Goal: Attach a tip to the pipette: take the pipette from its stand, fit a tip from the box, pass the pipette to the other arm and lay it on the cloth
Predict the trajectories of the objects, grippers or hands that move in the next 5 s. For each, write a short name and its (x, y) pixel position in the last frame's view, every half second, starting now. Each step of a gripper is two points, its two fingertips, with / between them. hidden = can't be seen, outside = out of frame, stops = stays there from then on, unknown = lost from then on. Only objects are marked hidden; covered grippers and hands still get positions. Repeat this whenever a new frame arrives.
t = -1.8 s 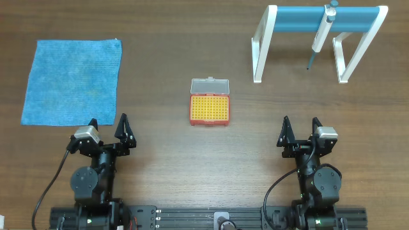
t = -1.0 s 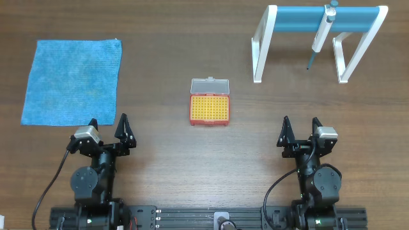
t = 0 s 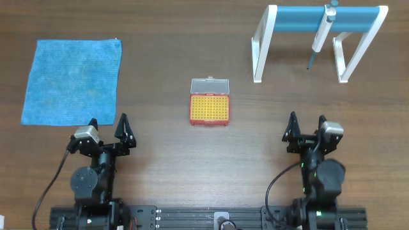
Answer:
white and blue pipette: (323, 33) (323, 33) (323, 32) (324, 31) (324, 31) (279, 52) (234, 74) (206, 86) stops
robot's right gripper: (293, 113)/(319, 116) (301, 60)/(330, 60) (306, 40)/(333, 42) (306, 35)/(333, 37) (318, 35)/(322, 35) (302, 48)/(306, 48) (206, 89)/(209, 87) (199, 84)/(202, 82) stops

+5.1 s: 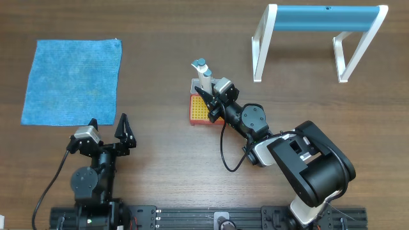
white and blue pipette: (206, 85) (204, 86) (204, 85) (204, 85) (204, 86) (208, 84) (202, 87) (202, 78) (199, 81) (197, 84) (184, 88)
yellow pipette tip: hidden hidden hidden hidden hidden hidden (219, 134) (206, 134) (201, 143) (200, 147) (193, 149)
robot's left gripper: (95, 116)/(122, 112) (95, 116)/(122, 112) (95, 116)/(122, 112) (95, 116)/(122, 112) (95, 116)/(122, 112) (95, 116)/(122, 112) (95, 116)/(122, 112) (109, 115)/(130, 113) (139, 107)/(133, 106) (196, 56)/(194, 63) (214, 69)/(214, 72)
robot's right gripper: (199, 85)/(201, 83) (197, 87)/(200, 84) (197, 87)/(199, 84) (197, 88)/(200, 85) (197, 87)/(200, 85) (198, 81)/(200, 78) (196, 100)/(198, 97) (191, 92)/(193, 90) (188, 95)/(190, 93) (186, 100)/(187, 98) (183, 105)/(187, 99)

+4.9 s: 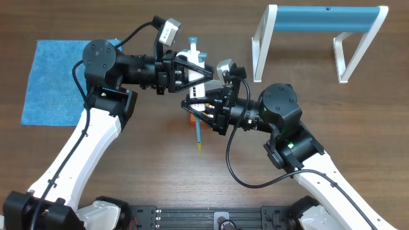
white and blue pipette: (196, 85) (136, 99) (112, 90) (87, 80) (73, 75) stops
yellow pipette tip: (199, 149) (168, 149) hidden hidden hidden hidden (61, 117) stops
robot's left gripper: (214, 69)/(214, 72) (143, 89)/(145, 85) (50, 42)/(57, 39) (60, 51)/(66, 51) (77, 60)/(82, 60) (60, 56)/(87, 55) (66, 95)/(109, 94) (95, 132)/(127, 127) (102, 136)/(133, 130) (85, 108)/(116, 105) (94, 116)/(123, 113)
robot's right gripper: (184, 102)/(186, 100) (260, 81)/(266, 75) (313, 99)/(340, 112) (305, 101)/(330, 115) (303, 94)/(329, 109) (304, 93)/(331, 109) (328, 122)/(368, 137) (310, 139)/(347, 147) (307, 149)/(344, 156) stops

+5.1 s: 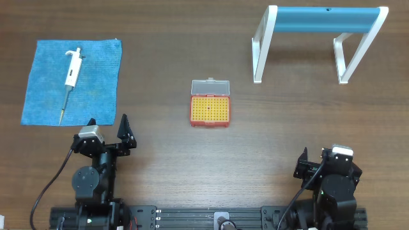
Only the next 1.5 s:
robot's right gripper: (307, 149)/(343, 156) (308, 109)/(344, 115) (291, 116)/(324, 119) (291, 116)/(324, 119)

